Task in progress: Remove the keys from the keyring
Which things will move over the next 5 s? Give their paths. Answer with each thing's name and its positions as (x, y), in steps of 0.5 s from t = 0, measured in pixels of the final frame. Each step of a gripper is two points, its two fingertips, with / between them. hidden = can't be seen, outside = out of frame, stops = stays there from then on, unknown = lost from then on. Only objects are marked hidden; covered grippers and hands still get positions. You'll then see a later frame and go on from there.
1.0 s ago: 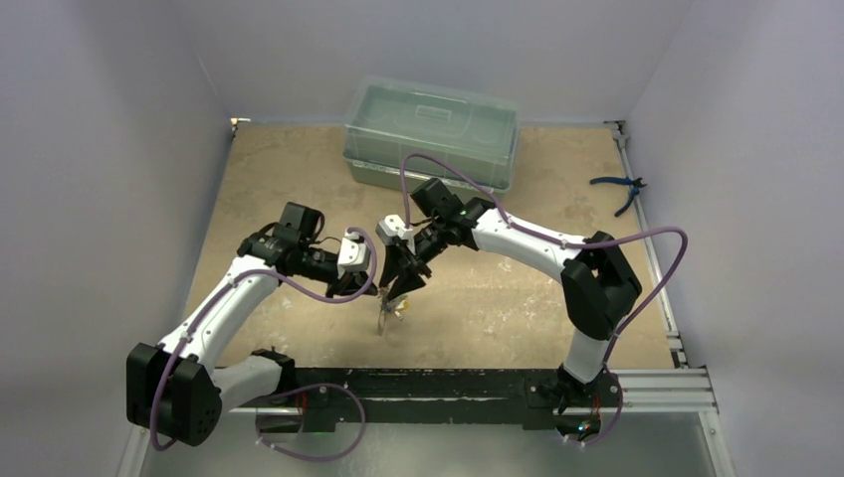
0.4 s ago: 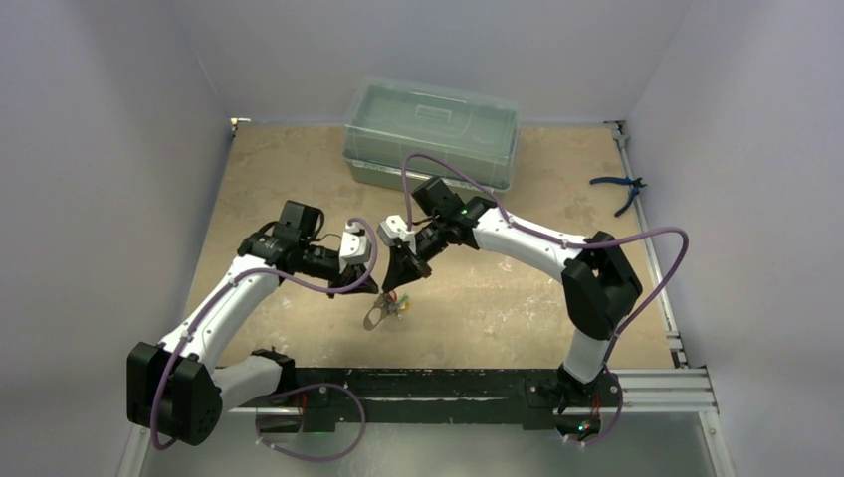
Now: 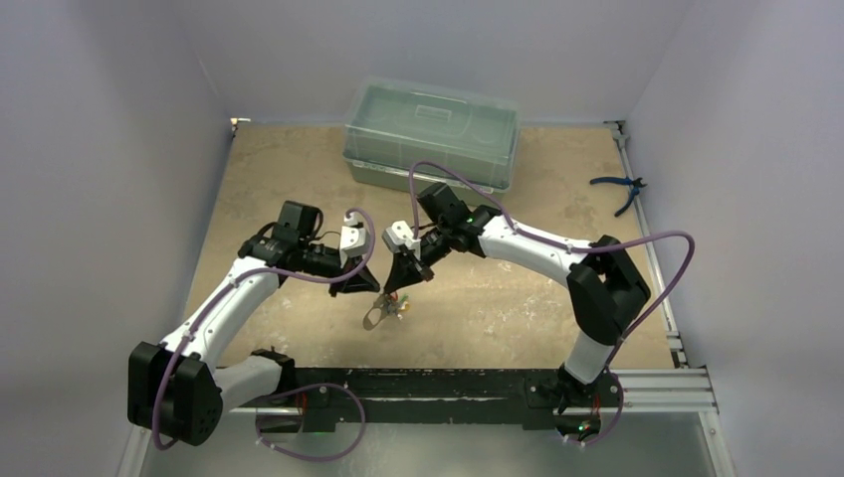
large metal keyring with tagged keys: (384, 310) (382, 309) (381, 308) (379, 307) (381, 308) (383, 306) (381, 300) (373, 293) (373, 299) stops
key with red tag: (392, 298) (392, 297) (392, 297) (391, 297) (389, 295) (390, 295) (399, 282) (425, 278) (432, 289) (438, 290) (440, 289)
robot's left gripper: (380, 286)/(380, 287) (376, 288)/(376, 292) (377, 281)/(375, 290) (382, 283)/(380, 291) (382, 286)/(381, 288) (381, 278)/(381, 280) (379, 270)/(379, 271) (370, 253)/(370, 255) (357, 267)/(358, 268) (352, 261)/(356, 269) (319, 203)/(343, 225)
robot's right gripper: (385, 292)/(385, 291) (383, 290)/(383, 290) (385, 289)/(384, 289) (384, 288)/(383, 287) (383, 288)/(383, 288) (383, 289)/(383, 288) (388, 284)/(388, 284) (424, 262)/(424, 262) (431, 277)/(431, 277) (434, 281)/(435, 279) (449, 254)/(465, 229)

